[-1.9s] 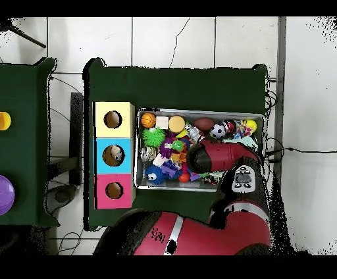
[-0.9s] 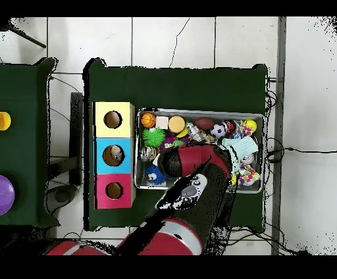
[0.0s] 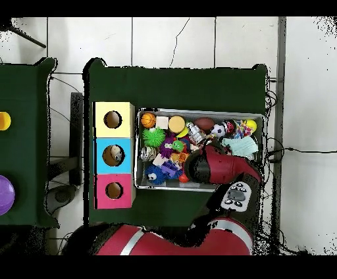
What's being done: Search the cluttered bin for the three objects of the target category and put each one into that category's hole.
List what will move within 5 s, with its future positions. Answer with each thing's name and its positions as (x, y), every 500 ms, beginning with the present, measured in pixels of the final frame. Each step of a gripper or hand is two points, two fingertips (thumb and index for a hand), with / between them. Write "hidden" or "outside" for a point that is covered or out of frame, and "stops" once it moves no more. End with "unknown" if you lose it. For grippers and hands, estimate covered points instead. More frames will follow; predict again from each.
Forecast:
yellow cup: (2, 121) (2, 121) (2, 123) (2, 128) (1, 136) (1, 138) (1, 137) (1, 136) (2, 134) stops
blue bowl: hidden hidden hidden (4, 87) (0, 89) (0, 79) stops
gripper: (221, 139)/(230, 144) (210, 144)/(219, 149) (206, 148)/(215, 152) (208, 148)/(217, 153) (215, 144)/(223, 148) (214, 137)/(223, 142) (215, 136)/(223, 141) (214, 137)/(222, 142) (212, 139)/(220, 145) (214, 148)/(214, 148) (214, 148)/(214, 148)

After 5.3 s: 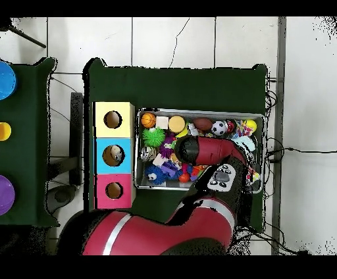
gripper: (214, 148)/(214, 148) (205, 144)/(205, 144) (186, 135)/(186, 135) (170, 133)/(170, 133) (158, 140)/(158, 140) (159, 153)/(160, 154) (171, 144)/(181, 150) (193, 136)/(203, 142) (212, 127)/(222, 133) (219, 125)/(229, 130) (222, 122)/(231, 127)

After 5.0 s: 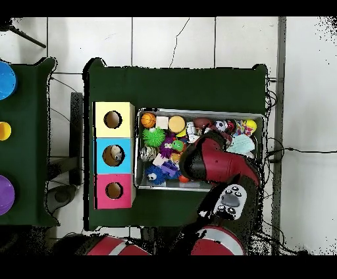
multicolored polka dot cloth: (204, 133) (204, 133) (203, 137) (203, 139) (203, 139) (203, 139) (204, 140) (205, 142) (206, 144) (204, 146) (202, 146)
cream cloth: hidden hidden (205, 146) (205, 146) (205, 146) (206, 148) (207, 150) (208, 152) stops
gripper: (222, 122)/(231, 127) (211, 120)/(219, 126) (197, 123)/(206, 128) (196, 125)/(204, 131) (197, 127)/(205, 132) (202, 131)/(211, 137) (207, 138)/(215, 144) (206, 137)/(213, 142) (209, 136)/(216, 142) (208, 151)/(211, 154) (210, 155)/(210, 155)

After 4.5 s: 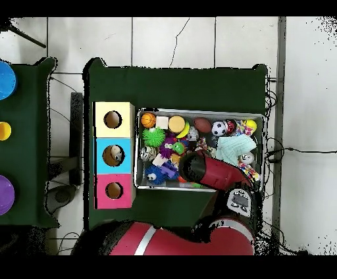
multicolored polka dot cloth: (204, 146) (202, 146) (187, 148) (173, 145) (165, 147) (160, 147) (153, 148) (150, 148) (147, 150) (145, 154) (145, 154)
cream cloth: (207, 155) (207, 155) (206, 154) (203, 156) (202, 156) (200, 155) (196, 155) stops
green spiky ball: hidden hidden (197, 151) (189, 150) (183, 148) (179, 147) (173, 148) (170, 151) (169, 153) stops
human hand: outside outside (1, 52)/(13, 74) (0, 66)/(3, 90) outside outside outside outside outside (0, 138)/(1, 152) outside
gripper: (208, 152)/(211, 155) (210, 155)/(210, 155) (199, 154)/(199, 154) (187, 154)/(187, 154) (178, 154)/(178, 154) (171, 153)/(171, 153) (162, 151)/(163, 152) (158, 147)/(165, 154) (154, 154)/(162, 161) (150, 161)/(158, 169) (159, 150)/(167, 158)

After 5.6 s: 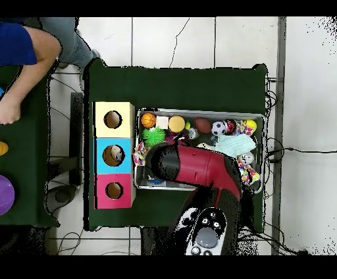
light blue cloth: (234, 150) (234, 150) (234, 150) (235, 150) (236, 150) (236, 149) (236, 148) (233, 146) (224, 142) (214, 135) (201, 130)
blue bowl: (0, 97) (0, 110) (0, 119) (0, 119) (0, 119) hidden hidden hidden hidden hidden hidden
human hand: (0, 111)/(1, 123) outside outside outside outside (0, 126)/(3, 138) (0, 125)/(2, 138) (0, 127)/(2, 139) (0, 126)/(3, 138) (0, 124)/(2, 135) outside
gripper: (198, 140)/(207, 147) (218, 132)/(228, 138) (221, 130)/(230, 136) (225, 138)/(233, 144) (223, 144)/(231, 150) (222, 145)/(230, 150) (228, 144)/(228, 144) (225, 142)/(225, 142) (214, 138)/(214, 138) (209, 131)/(209, 131) (199, 124)/(199, 124)

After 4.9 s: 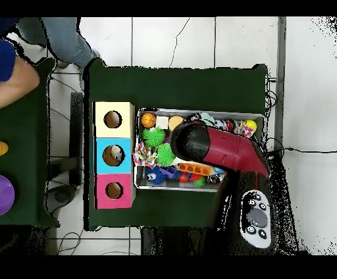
light blue cloth: (205, 130) (192, 130) (167, 144) (157, 152) (158, 153) stops
gripper: (204, 125)/(204, 125) (187, 126)/(187, 126) (153, 139)/(153, 139) (144, 148)/(144, 148) (161, 151)/(161, 151) (165, 149)/(173, 156) (168, 154)/(176, 161) (183, 146)/(191, 155) (196, 134)/(204, 142) (202, 121)/(211, 129) (215, 126)/(223, 133)

